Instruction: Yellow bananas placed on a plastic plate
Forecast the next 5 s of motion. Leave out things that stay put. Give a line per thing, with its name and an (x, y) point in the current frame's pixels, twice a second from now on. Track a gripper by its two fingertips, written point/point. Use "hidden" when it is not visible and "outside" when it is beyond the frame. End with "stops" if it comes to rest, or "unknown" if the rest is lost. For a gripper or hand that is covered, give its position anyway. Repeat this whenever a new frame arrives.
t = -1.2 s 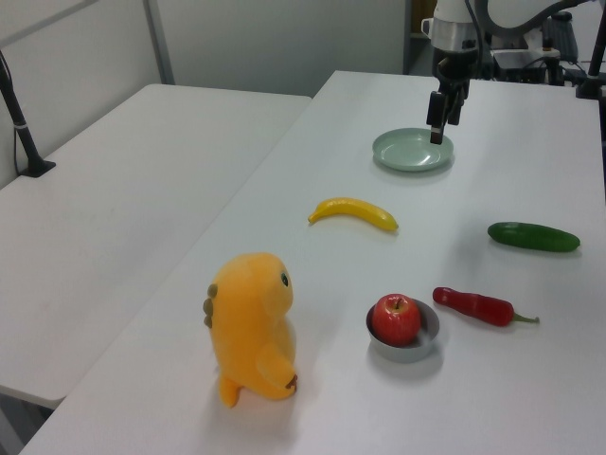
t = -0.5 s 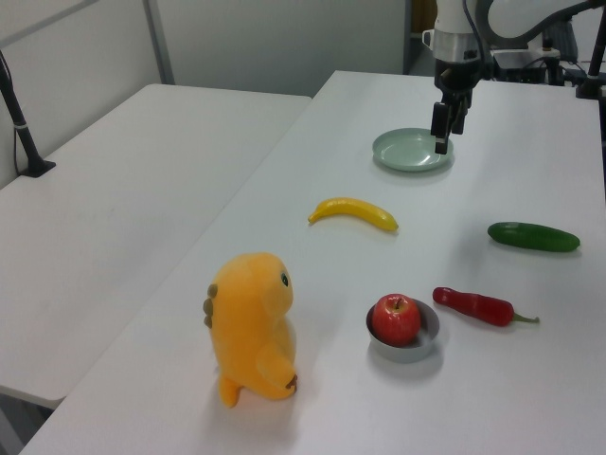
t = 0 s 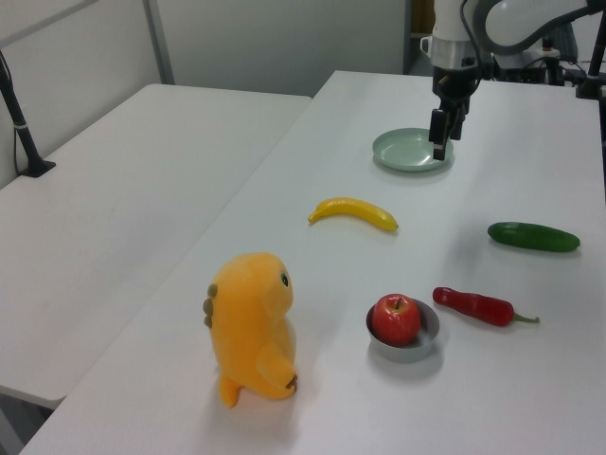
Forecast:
yellow banana: (354, 210) (354, 210) (354, 210) (354, 210) (354, 210) (352, 205) (348, 189) (369, 167) (397, 144) (412, 138) (413, 148)
gripper: (453, 141)/(438, 160) (418, 161)/(401, 178) (395, 171)/(371, 187) (381, 195)/(355, 211) (379, 205)/(359, 219) (368, 209)/(360, 214) (362, 194)/(354, 199) (379, 162)/(372, 168) (407, 146)/(401, 152) (424, 136)/(418, 142) (431, 130)/(413, 147)

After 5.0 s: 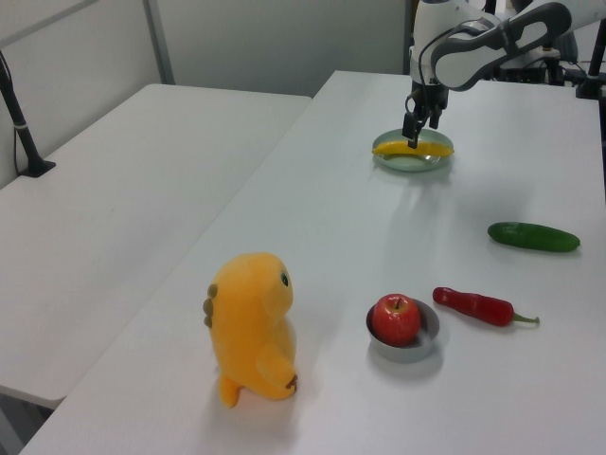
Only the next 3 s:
gripper: (431, 129)/(412, 147) (440, 119)/(419, 138) (433, 104)/(411, 120) (428, 115)/(409, 132) (439, 126)/(421, 145) stops

